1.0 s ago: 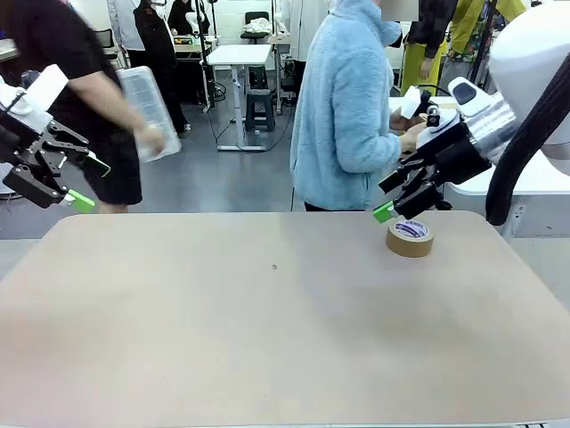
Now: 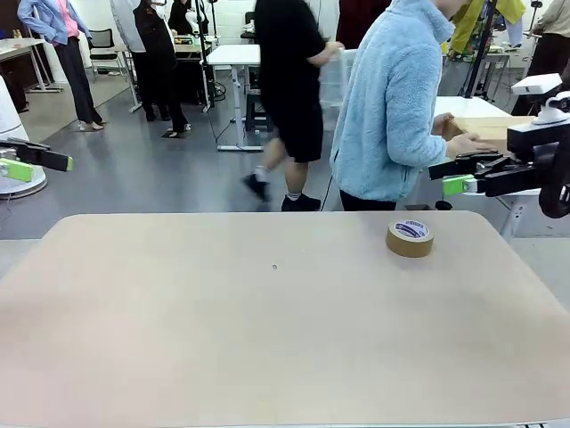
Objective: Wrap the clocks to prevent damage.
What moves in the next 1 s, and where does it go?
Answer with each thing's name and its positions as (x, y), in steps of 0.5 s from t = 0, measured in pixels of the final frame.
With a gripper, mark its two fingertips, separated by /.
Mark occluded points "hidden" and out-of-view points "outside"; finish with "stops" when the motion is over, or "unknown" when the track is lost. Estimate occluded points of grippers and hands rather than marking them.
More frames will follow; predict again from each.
robot's left gripper: (32, 175)/(69, 164) (20, 171)/(58, 159) (21, 172)/(59, 161)

